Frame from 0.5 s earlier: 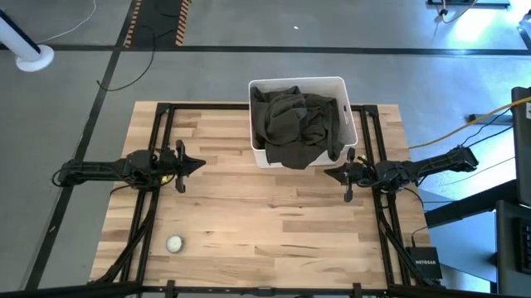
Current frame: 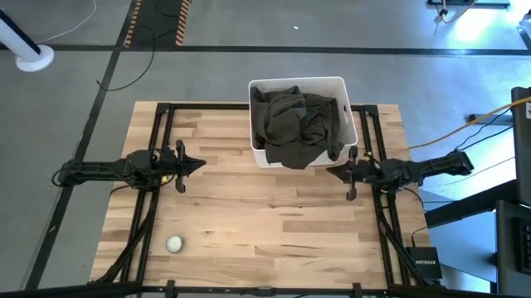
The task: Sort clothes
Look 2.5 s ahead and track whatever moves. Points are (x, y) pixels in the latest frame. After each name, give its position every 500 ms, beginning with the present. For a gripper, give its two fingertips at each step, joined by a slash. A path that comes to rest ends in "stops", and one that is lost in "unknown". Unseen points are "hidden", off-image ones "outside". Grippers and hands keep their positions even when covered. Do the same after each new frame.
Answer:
robot's right gripper: (326, 170)/(326, 169) (329, 158)/(330, 157) (328, 167)/(328, 166) stops

